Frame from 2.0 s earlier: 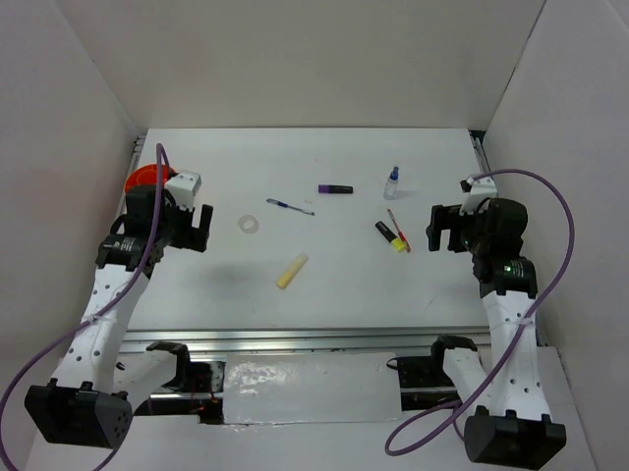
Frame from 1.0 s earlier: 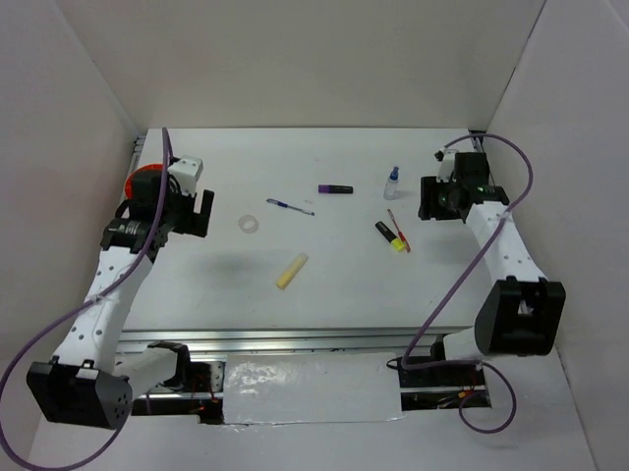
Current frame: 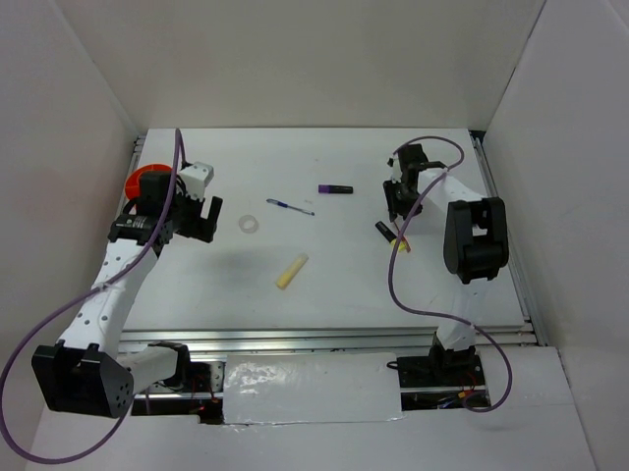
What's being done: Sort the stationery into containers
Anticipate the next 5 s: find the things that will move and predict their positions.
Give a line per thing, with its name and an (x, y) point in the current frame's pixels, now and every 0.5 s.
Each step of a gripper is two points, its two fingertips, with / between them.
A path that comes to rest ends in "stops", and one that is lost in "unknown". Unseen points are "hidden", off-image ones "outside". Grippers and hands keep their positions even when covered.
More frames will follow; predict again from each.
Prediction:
red pen: (399, 231) (399, 231) (399, 231) (399, 231) (399, 231) (399, 231) (401, 232) (406, 221) (381, 227) (353, 247) (337, 259)
robot's left gripper: (184, 215)/(215, 226) (186, 214)/(217, 225) (186, 214)/(217, 225) (186, 214)/(217, 225) (186, 214)/(217, 225) (185, 216)/(216, 227) (184, 216)/(215, 227) (189, 207)/(220, 220) (289, 211)/(296, 249) (339, 279)/(328, 300) (350, 274)/(337, 295)
robot's right gripper: (391, 221)/(403, 219) (394, 219)/(402, 217) (396, 216)/(410, 214) (399, 219)/(411, 220) (394, 230)/(406, 232) (394, 224)/(402, 225) (403, 227)/(404, 227) (410, 219)/(412, 219) (357, 220)/(358, 220) (338, 245)/(339, 245) (331, 255)/(332, 255)

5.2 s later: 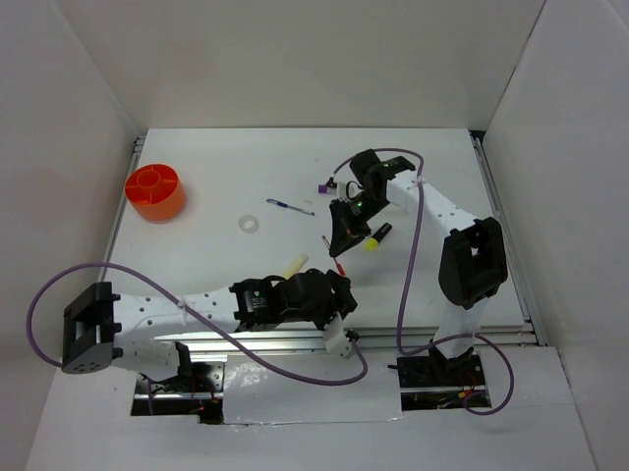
red pen: (336, 260) (334, 262) (332, 264) hidden (179, 149) (145, 151) (139, 160) (142, 169) (142, 174) hidden hidden
robot's left gripper: (350, 281)/(337, 299) (352, 284)/(348, 289) (347, 287)/(347, 287) (316, 213)/(316, 213) (168, 121)/(168, 121) (129, 132)/(129, 132) (130, 137)/(130, 137) (131, 149)/(141, 148) (143, 152)/(160, 154) (168, 152)/(187, 160) (182, 161)/(201, 169)
robot's right gripper: (331, 255)/(332, 255) (332, 255)/(333, 255) (327, 250)/(347, 251) (393, 195)/(412, 200) (392, 206)/(409, 211) (384, 211)/(401, 215) (382, 212)/(399, 216) (371, 214)/(390, 214) (340, 198)/(352, 194) (308, 212)/(322, 203) (305, 211)/(318, 202)

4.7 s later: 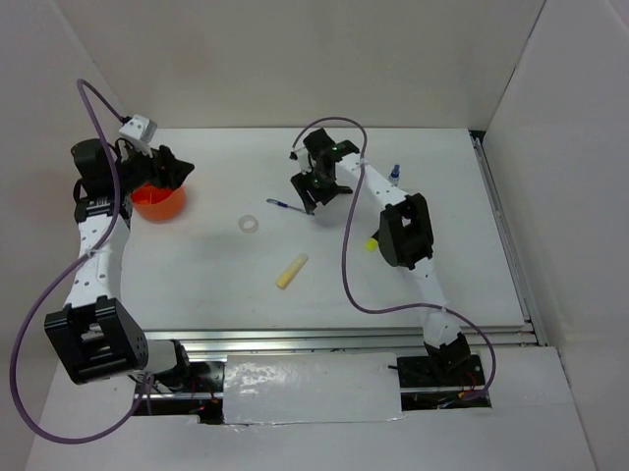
blue pen: (291, 207) (291, 207) (295, 206) (298, 196) (278, 179) (253, 192) (248, 203) (209, 177) (158, 165) (139, 164) (139, 173)
robot's left gripper: (174, 156)/(193, 164) (183, 162)/(201, 170) (185, 164)/(203, 171) (185, 166)/(202, 170) (197, 185)/(210, 180) (217, 182)/(226, 177) (230, 181)/(234, 178) (208, 164)/(208, 164) (137, 130)/(139, 130) (127, 136)/(129, 136) (120, 149)/(144, 146)
robot's right gripper: (308, 213)/(322, 204) (302, 215)/(314, 206) (307, 213)/(309, 211) (314, 223)/(315, 222) (296, 185)/(297, 184) (274, 210)/(275, 209) (266, 220)/(267, 218) (265, 231)/(285, 205) (292, 225)/(314, 206) (296, 223)/(318, 205) (298, 220)/(321, 204)

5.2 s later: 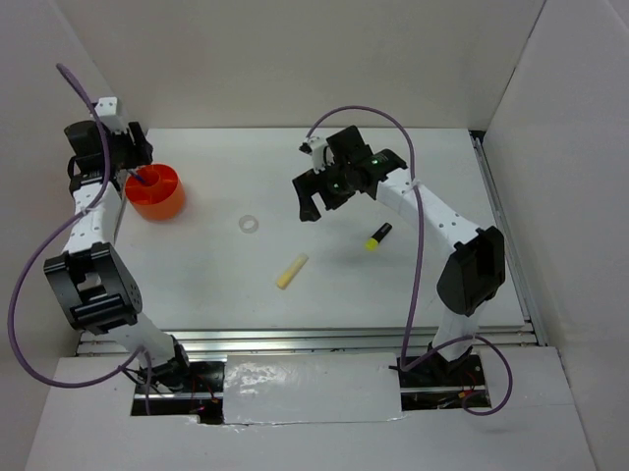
robot's left gripper: (130, 147)/(152, 145) (267, 204)/(279, 212) (270, 259)/(286, 274) (271, 268)/(288, 282) (285, 257)/(301, 269) (297, 261)/(304, 266) (298, 256)/(305, 258) (303, 254)/(310, 254) (310, 260)/(316, 259) stops
robot's right gripper: (302, 218)/(326, 202) (353, 203)/(379, 198) (366, 220)/(393, 214) (366, 224)/(393, 216) (365, 233)/(393, 221) (371, 233)/(398, 216) (355, 259)/(366, 222) (311, 290)/(299, 255) (307, 292)/(290, 262) (303, 281)/(293, 266) (302, 276)/(298, 270)

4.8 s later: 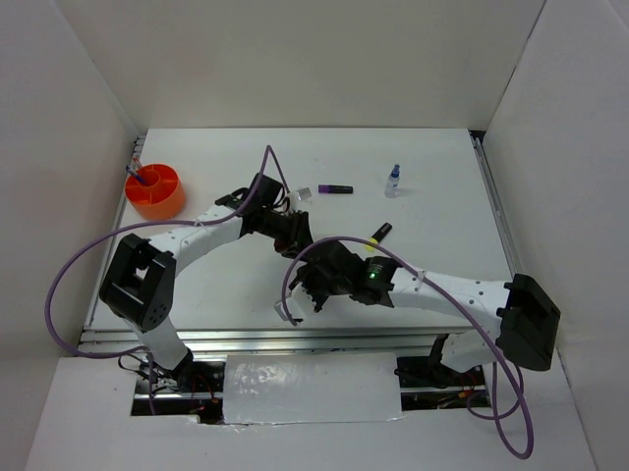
pale yellow highlighter: hidden hidden (311, 209) (304, 234) (297, 238) (295, 238) (285, 228) (201, 181) (140, 182) (129, 157) (150, 140)
robot's left gripper: (314, 262)/(320, 261) (294, 250)/(312, 242) (248, 200)/(253, 205) (275, 208)/(274, 224) (285, 215)/(282, 232) (285, 223)/(284, 230) (284, 221)/(284, 227) (202, 166)/(206, 169) (125, 168)/(131, 168) (119, 143)/(126, 143) (139, 127)/(145, 127)
robot's right gripper: (302, 277)/(297, 270) (306, 271)/(303, 265) (300, 210)/(302, 202) (292, 234)/(294, 226) (284, 238)/(285, 230) (280, 238)/(282, 231) (280, 247)/(285, 222) (307, 222)/(321, 194) (327, 227)/(345, 203) (330, 230)/(347, 206) (329, 232)/(346, 210)

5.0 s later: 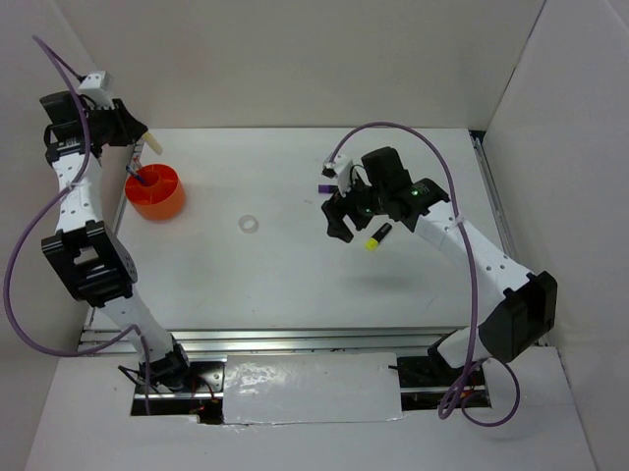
pale yellow highlighter: (149, 139) (156, 151) (160, 160) (166, 170) (172, 179) (172, 179) (172, 179) hidden hidden (172, 179) (172, 179)
robot's left gripper: (139, 127)/(145, 127) (157, 139)/(163, 139) (153, 146)/(160, 146) (151, 149)/(165, 149) (151, 140)/(168, 140) (180, 143)/(196, 149) (198, 156)/(212, 164) (198, 162)/(213, 170) (201, 171)/(214, 178) (235, 193)/(246, 195) (234, 193)/(246, 194)
robot's right gripper: (329, 232)/(346, 210) (335, 229)/(353, 208) (338, 229)/(357, 209) (348, 225)/(368, 209) (365, 221)/(388, 210) (382, 228)/(393, 206) (386, 241)/(386, 217) (381, 242)/(377, 223) (371, 238)/(370, 235) (323, 215)/(325, 208) (366, 238)/(374, 220)

